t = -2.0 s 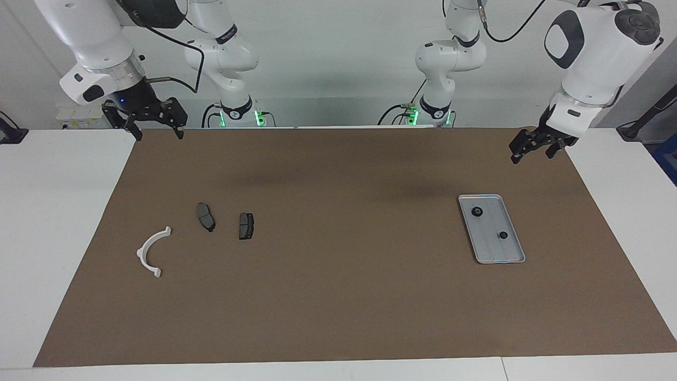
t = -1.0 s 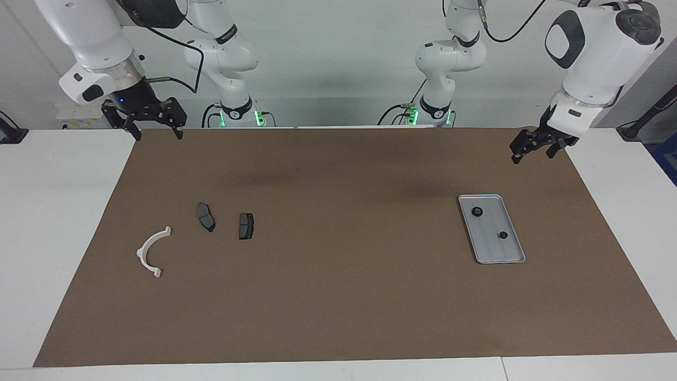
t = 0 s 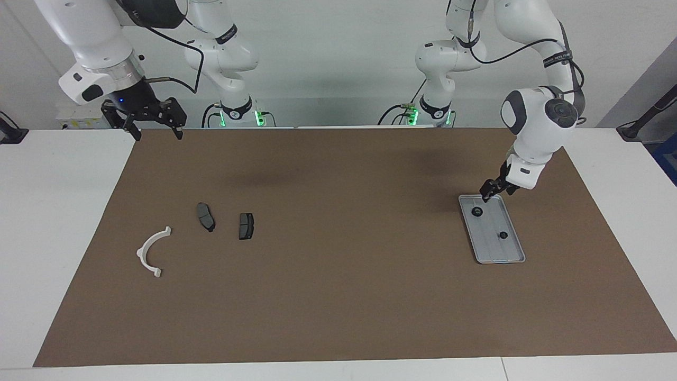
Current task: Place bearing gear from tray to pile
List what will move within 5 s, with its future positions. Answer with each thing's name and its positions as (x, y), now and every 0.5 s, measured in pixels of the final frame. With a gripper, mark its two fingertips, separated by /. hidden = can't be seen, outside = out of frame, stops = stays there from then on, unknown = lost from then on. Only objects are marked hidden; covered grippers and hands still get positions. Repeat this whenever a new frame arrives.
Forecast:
large black bearing gear: (477, 212) (477, 212) (477, 212) (477, 212) (477, 212) (477, 212) (477, 212) (458, 213) (421, 216) (367, 225) (338, 234)
robot's left gripper: (487, 200)/(509, 193) (476, 212)/(498, 205) (468, 215)/(490, 208) (470, 215)/(489, 209) (470, 215)/(488, 209) (471, 216)/(485, 211) (474, 215)/(483, 212) (478, 217)/(486, 213) (433, 220)/(441, 215) (366, 227)/(375, 221) (333, 241)/(341, 234)
robot's right gripper: (140, 138)/(178, 136) (139, 138)/(178, 137) (139, 138)/(178, 137) (139, 138)/(178, 137) (137, 139)/(176, 138) (137, 139)/(175, 138) (137, 139)/(175, 138) (137, 139)/(175, 138) (135, 140)/(174, 139) (115, 149)/(153, 148) (116, 177)/(154, 175)

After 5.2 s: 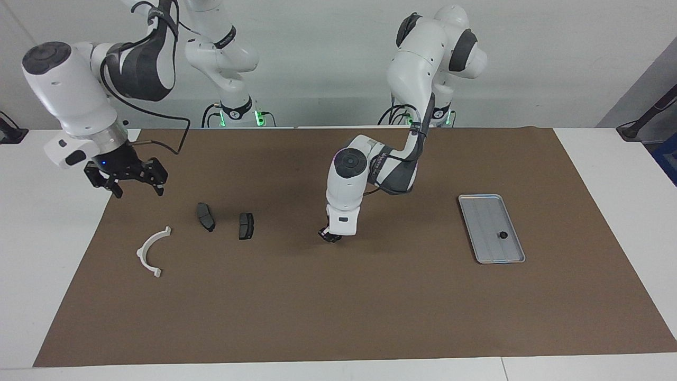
robot's left gripper: (332, 241)/(340, 235) (331, 241)/(338, 234) (330, 242)/(340, 233) (346, 242)/(363, 224) (409, 222)/(427, 208) (477, 221)/(498, 214) (496, 229)/(510, 226) (508, 231)/(522, 228) (507, 234)/(518, 232) (505, 236)/(518, 233) (503, 238)/(516, 234)
robot's right gripper: (121, 197)/(160, 195) (138, 217)/(174, 215) (160, 235)/(196, 232) (169, 241)/(204, 237) (217, 250)/(252, 245) (279, 242)/(309, 240) (313, 239)/(342, 237) (320, 241)/(347, 239) (321, 239)/(347, 238) (324, 238)/(348, 238) (330, 238)/(341, 238)

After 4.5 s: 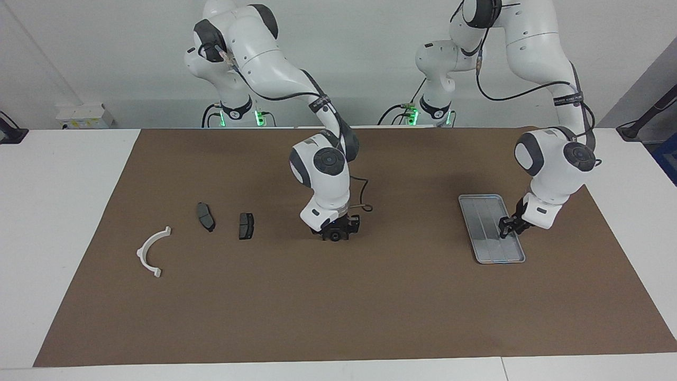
large black bearing gear: (334, 236) (334, 236) (260, 252) (205, 263) (190, 264) (192, 260) stops
small black bearing gear: (502, 235) (501, 235) (499, 236) (497, 236) (488, 236) (452, 235) (394, 236) (341, 244) stops
robot's left gripper: (505, 236)/(518, 233) (503, 238)/(516, 234) (502, 239)/(512, 236) (497, 239)/(507, 236) (498, 239)/(504, 237) (443, 238)/(449, 234) (371, 238)/(377, 234) (339, 248)/(345, 244) (339, 250)/(344, 245) (355, 248)/(377, 229) (460, 193)/(485, 176)
robot's right gripper: (324, 238)/(347, 238) (330, 238)/(341, 238) (269, 254)/(281, 253) (182, 267)/(195, 264) (186, 267)/(198, 264) (187, 263)/(199, 259) (177, 264)/(209, 255) (180, 267)/(215, 258) (183, 267)/(218, 258) (186, 266)/(220, 258) (258, 249)/(290, 247)

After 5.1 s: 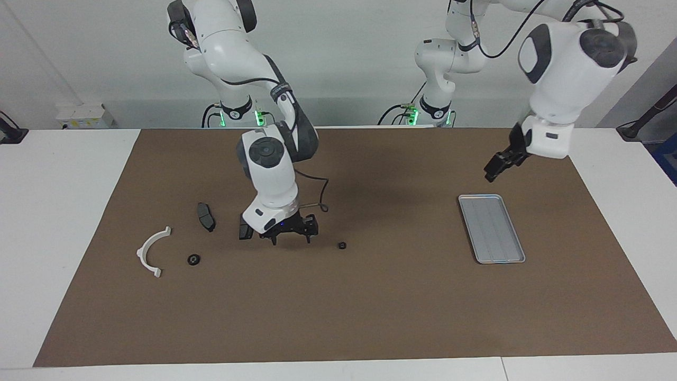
small black bearing gear: (342, 246) (342, 246) (342, 246) (342, 246) (342, 246) (342, 246) (342, 246) (342, 246) (342, 246) (333, 249) (288, 258)
robot's left gripper: (492, 179)/(517, 164) (527, 150)/(554, 140) (528, 153)/(557, 144) (524, 154)/(553, 146) (515, 154)/(545, 147) (511, 151)/(542, 146) (504, 154)/(536, 149) stops
robot's right gripper: (276, 243)/(307, 241) (321, 231)/(349, 230) (329, 233)/(357, 232) (328, 237)/(357, 236) (324, 241)/(353, 240) (326, 243)/(353, 242) (325, 248)/(352, 247) (327, 247)/(354, 247) (334, 249)/(347, 249) (335, 248)/(342, 248) (288, 261)/(296, 260)

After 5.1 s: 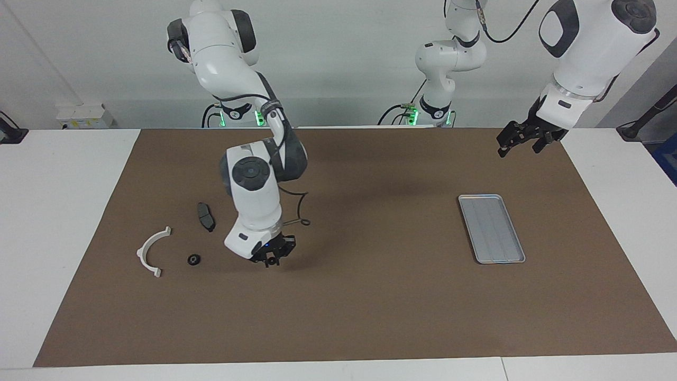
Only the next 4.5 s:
small black bearing gear: (272, 261) (231, 265) (213, 259) (217, 253) stops
robot's right gripper: (268, 265)/(277, 263) (214, 269)/(223, 266) (211, 261)/(219, 258) (215, 256)/(223, 253) (214, 254)/(222, 252) (208, 255)/(226, 250) (194, 258)/(227, 250) (159, 206)/(199, 201) (141, 139)/(182, 138) (151, 143)/(191, 141)

